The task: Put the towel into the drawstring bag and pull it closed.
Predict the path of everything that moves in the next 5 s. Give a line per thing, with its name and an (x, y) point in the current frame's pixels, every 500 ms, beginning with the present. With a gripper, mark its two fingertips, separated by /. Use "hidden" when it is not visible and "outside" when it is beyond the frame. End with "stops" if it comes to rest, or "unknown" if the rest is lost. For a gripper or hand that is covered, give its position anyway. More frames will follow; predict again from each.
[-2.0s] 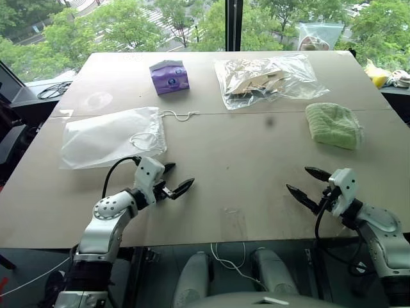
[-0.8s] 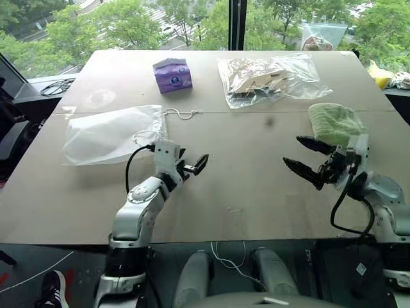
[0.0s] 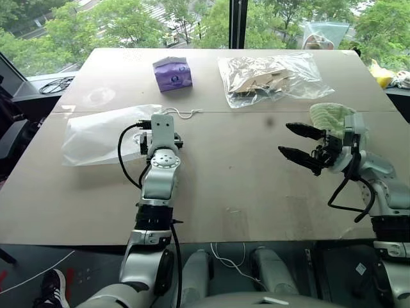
white drawstring bag: (115, 135) (109, 134) (146, 116) (146, 110) (137, 113) (145, 112) (184, 110) (192, 112) (192, 118) (184, 108) (191, 101)
green towel: (338, 126) (338, 126) (338, 126) (336, 125) (340, 120) (322, 112) (248, 109) (238, 134) (227, 130) (231, 144) (247, 137)
left gripper: (147, 131)/(175, 132) (147, 130)/(151, 131) (159, 124)/(161, 126) (152, 116)/(154, 117) (147, 119)/(149, 121) (156, 119)/(158, 120) (190, 110)/(192, 111) (194, 109)/(196, 110) (212, 126)/(214, 127) (225, 124)/(227, 125) (241, 135)/(243, 137)
right gripper: (286, 124)/(278, 148) (288, 126)/(279, 148) (315, 121)/(292, 135) (337, 121)/(316, 141) (340, 124)/(335, 128) (325, 116)/(323, 119) (261, 118)/(258, 122) (247, 137)/(244, 141) (233, 137)/(231, 141) (224, 144)/(224, 147) (244, 131)/(243, 134)

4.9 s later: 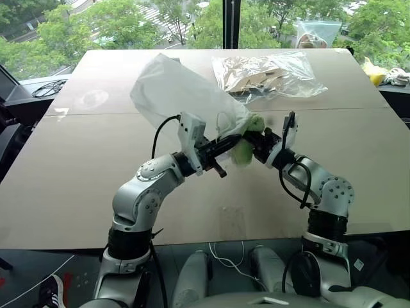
white drawstring bag: (188, 101) (201, 99) (185, 104) (184, 109) (183, 114) (191, 126) (208, 86) (223, 88) (241, 112) (255, 128) (254, 129)
green towel: (245, 139) (254, 131) (240, 124) (239, 127) (237, 130) (240, 140) (234, 129) (240, 115) (246, 126) (254, 134) (253, 135)
left gripper: (240, 135)/(242, 136) (246, 137)/(247, 139) (232, 131)/(234, 133) (228, 133)/(230, 135) (224, 135)/(226, 137) (227, 131)/(228, 132) (247, 135)/(248, 137) (248, 132)/(250, 134) (242, 122)/(244, 124) (240, 115)/(242, 117) (238, 114)/(239, 116)
right gripper: (243, 132)/(242, 135) (249, 124)/(247, 126) (236, 122)/(234, 125) (241, 120)/(234, 133) (245, 119)/(234, 141) (235, 132)/(231, 138) (237, 122)/(236, 125) (245, 113)/(243, 116) (247, 126)/(245, 129) (248, 141)/(246, 144) (263, 145)/(260, 147)

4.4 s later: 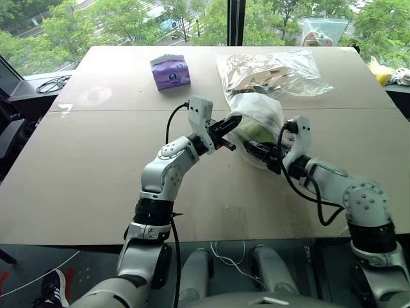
white drawstring bag: (255, 128) (255, 129) (254, 130) (253, 130) (252, 129) (251, 130) (251, 131) (250, 131) (249, 117) (247, 109) (246, 110)
green towel: (254, 133) (253, 135) (253, 136) (253, 136) (253, 137) (253, 139) (254, 141) (254, 141) (250, 125) (248, 115) (247, 118)
left gripper: (241, 115)/(242, 117) (238, 114)/(240, 116) (236, 113)/(238, 115) (234, 114)/(236, 116) (210, 122)/(223, 128) (200, 130)/(218, 139) (200, 138)/(216, 150) (203, 134)/(210, 142) (176, 113)/(178, 114) (150, 98)/(152, 98) (138, 96)/(141, 97)
right gripper: (245, 141)/(243, 143) (260, 144)/(258, 147) (275, 147)/(272, 150) (292, 146)/(289, 149) (300, 131)/(297, 133) (303, 124)/(300, 126) (303, 124)/(299, 126) (303, 125)/(299, 127) (331, 114)/(328, 116) (353, 112)/(350, 113) (358, 121)/(355, 122)

